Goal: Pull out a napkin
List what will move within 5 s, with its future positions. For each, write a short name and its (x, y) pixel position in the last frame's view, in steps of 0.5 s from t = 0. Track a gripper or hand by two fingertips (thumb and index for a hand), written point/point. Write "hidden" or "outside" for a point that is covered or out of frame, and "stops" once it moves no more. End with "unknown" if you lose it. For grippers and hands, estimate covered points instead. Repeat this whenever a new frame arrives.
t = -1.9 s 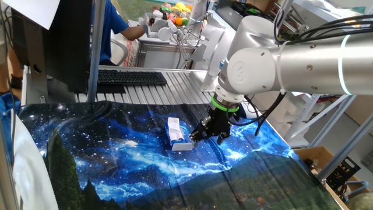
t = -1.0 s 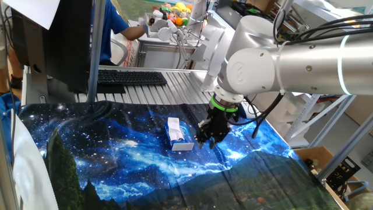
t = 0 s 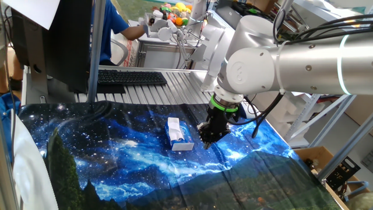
black robot gripper: (205, 149)/(206, 149) (205, 149)/(206, 149) (204, 148)/(207, 149) (201, 148)/(210, 149) (200, 148)/(211, 148) (205, 148)/(207, 149) (204, 148)/(207, 149) (202, 148)/(209, 148) (197, 147)/(214, 147) (196, 147)/(216, 147) (199, 148)/(212, 148)

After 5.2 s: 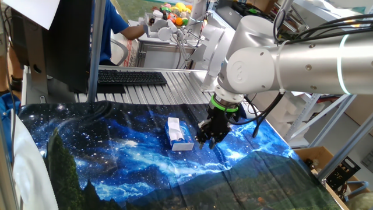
black robot gripper: (200, 148)/(210, 148) (205, 149)/(206, 149) (203, 146)/(204, 146) (199, 142)/(201, 142) (200, 149)/(202, 149) (201, 153)/(202, 153) (201, 149)/(203, 149) (197, 136)/(199, 136) (190, 123)/(191, 123) (184, 121)/(185, 121) (181, 122)/(182, 122)
gloved human hand: (151, 24)/(154, 21) (151, 24)/(154, 21) (149, 23)/(152, 20) (148, 22)/(151, 19) (147, 25)/(150, 22) (148, 26)/(151, 23) (148, 23)/(151, 20) (147, 20)/(150, 17) (145, 18)/(149, 15) (144, 19)/(147, 16) (143, 20)/(146, 17)

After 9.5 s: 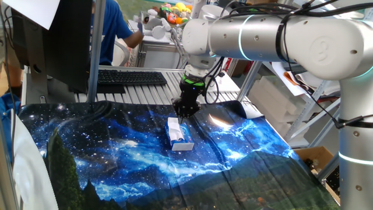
black robot gripper: (180, 122)/(181, 122) (180, 122)/(181, 122) (179, 122)/(180, 122) (177, 121)/(179, 121) (175, 120)/(177, 120) (173, 120)/(175, 120) (171, 122)/(174, 122) (168, 121)/(175, 122) (166, 122)/(176, 123) stops
gloved human hand: (145, 22)/(148, 19) (144, 23)/(148, 20) (144, 24)/(148, 21) (143, 24)/(147, 21) (142, 24)/(146, 21) (141, 25)/(145, 22) (140, 26)/(143, 23) (139, 27)/(142, 24) stops

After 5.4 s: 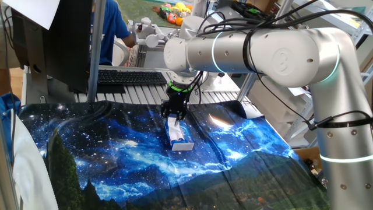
gloved human hand: (138, 29)/(141, 26) (137, 30)/(140, 27) (137, 30)/(140, 27) (137, 29)/(141, 26) (137, 29)/(141, 26) (138, 28)/(141, 25) (139, 24)/(142, 21) (140, 19)/(144, 16) (141, 16)/(145, 13) stops

